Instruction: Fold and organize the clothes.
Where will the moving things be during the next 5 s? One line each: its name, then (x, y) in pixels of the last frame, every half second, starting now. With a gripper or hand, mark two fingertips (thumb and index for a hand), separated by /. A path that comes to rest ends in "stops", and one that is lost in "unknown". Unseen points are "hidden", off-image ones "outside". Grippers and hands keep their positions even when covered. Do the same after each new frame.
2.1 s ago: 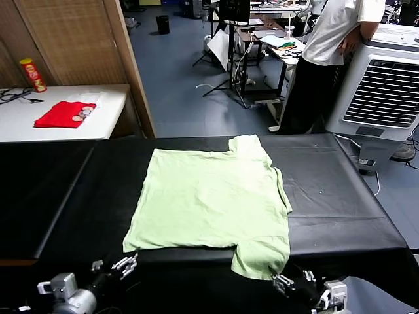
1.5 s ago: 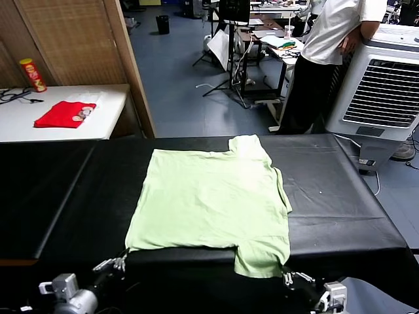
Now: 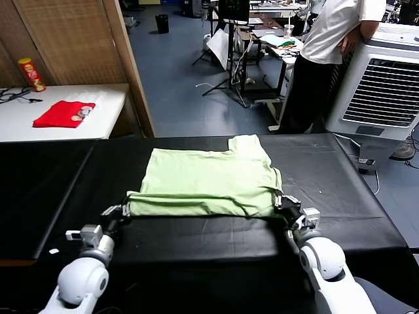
light green shirt: (211, 182) (212, 182) (212, 182) (212, 183) (212, 193) (212, 204) stops
robot's left gripper: (131, 197)/(133, 197) (125, 197)/(143, 198) (129, 212)/(149, 211) (137, 215)/(139, 215) (130, 227)/(132, 227) (116, 244)/(128, 245) (115, 210)/(141, 212) (138, 172)/(160, 171) (143, 166)/(163, 166) (150, 168)/(161, 167) (152, 167)/(153, 167)
robot's right gripper: (275, 189)/(273, 189) (288, 197)/(266, 200) (281, 210)/(270, 213) (280, 212)/(278, 213) (285, 234)/(283, 235) (298, 246)/(275, 250) (303, 187)/(279, 190) (284, 154)/(263, 156) (274, 155)/(255, 154) (262, 159)/(254, 158) (259, 153)/(257, 153)

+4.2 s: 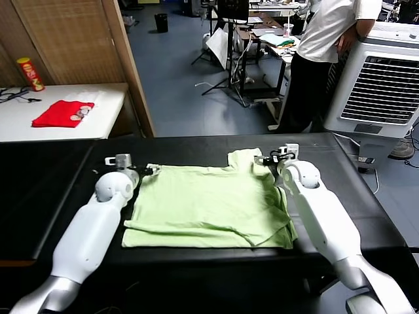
light green shirt: (211, 205) (211, 205) (209, 203) (208, 207) (207, 215) (207, 221) (207, 222) (207, 222) (205, 222) (202, 221) (200, 220)
robot's left gripper: (144, 167)/(163, 166) (154, 168)/(157, 168) (148, 164)/(150, 164) (137, 180)/(139, 181) (133, 204)/(134, 205) (131, 214)/(134, 214) (119, 214)/(136, 217) (120, 198)/(144, 199) (129, 205)/(146, 204) (131, 202)/(133, 202) (120, 197)/(135, 197)
robot's right gripper: (271, 157)/(253, 156) (259, 159)/(257, 159) (261, 152)/(260, 152) (269, 179)/(267, 179) (271, 205)/(269, 205) (270, 211)/(268, 211) (286, 201)/(264, 207) (283, 181)/(261, 184) (267, 186)/(256, 187) (269, 186)/(267, 186) (276, 189)/(258, 190)

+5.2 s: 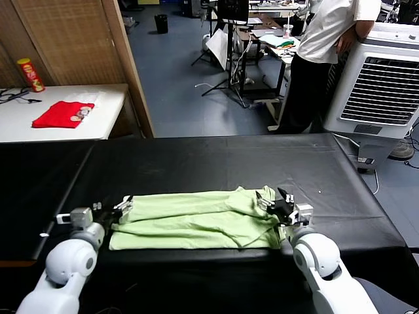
light green shirt: (199, 220) (199, 220) (199, 220) (181, 220) (157, 219) (162, 218) (178, 217) stops
human hand on the left: outside outside outside outside outside outside outside (343, 22)/(348, 24) (320, 52)/(322, 56) (288, 78)/(287, 83) (278, 88)/(274, 93)
human hand on the right: (334, 45)/(336, 52) (334, 45)/(336, 52) (333, 45)/(335, 52) (332, 45)/(335, 53) (332, 43)/(335, 50) (333, 38)/(333, 44) (332, 36)/(333, 42) (334, 43)/(338, 49) (341, 45)/(344, 52) (347, 38)/(350, 44) (357, 38)/(360, 44)
robot's left gripper: (112, 198)/(135, 197) (109, 219)/(132, 214) (122, 221)/(131, 219) (116, 216)/(118, 216) (68, 204)/(71, 205) (144, 207)/(146, 207) (203, 200)/(205, 200) (206, 202)/(214, 202) (178, 189)/(204, 192) (140, 195)/(167, 197) (136, 199)/(162, 200)
robot's right gripper: (278, 190)/(255, 192) (275, 188)/(252, 191) (272, 191)/(250, 193) (272, 188)/(249, 191) (272, 189)/(249, 192) (284, 193)/(260, 195) (289, 197)/(266, 199) (280, 197)/(257, 199) (247, 193)/(226, 201) (206, 188)/(186, 203) (210, 200)/(189, 215)

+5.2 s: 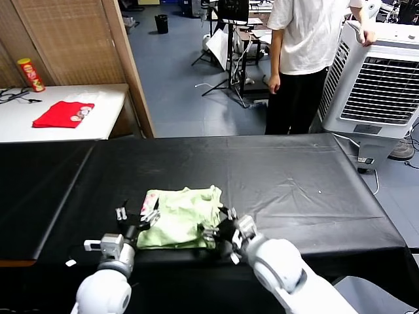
light green shirt: (179, 218) (179, 218) (179, 218) (177, 218) (149, 212) (87, 198) (119, 204) (148, 211) (151, 213) (155, 210) (171, 199)
human hand on the left: (279, 88)/(275, 93) (284, 84)/(280, 90) (288, 84)/(284, 89) (291, 85)/(288, 90) (291, 82)/(289, 87) (288, 79)/(284, 84) (288, 83)/(284, 88) (288, 86)/(284, 92) (287, 85)/(284, 91) (288, 84)/(285, 89) (290, 82)/(287, 86)
human hand on the right: (362, 41)/(365, 46) (353, 45)/(353, 51) (349, 49)/(347, 56) stops
robot's left gripper: (134, 199)/(161, 200) (133, 201)/(158, 200) (137, 212)/(155, 203) (143, 216)/(152, 209) (129, 206)/(131, 206) (63, 181)/(66, 182) (109, 183)/(112, 183) (178, 203)/(188, 205) (158, 196)/(185, 203) (143, 200)/(171, 206) (137, 205)/(165, 209)
robot's right gripper: (217, 209)/(196, 225) (237, 214)/(214, 228) (241, 210)/(217, 221) (240, 209)/(215, 221) (246, 211)/(221, 221) (250, 209)/(225, 219) (252, 211)/(227, 220) (243, 218)/(220, 227) (219, 212)/(197, 213) (195, 205)/(183, 204) (203, 173)/(198, 176)

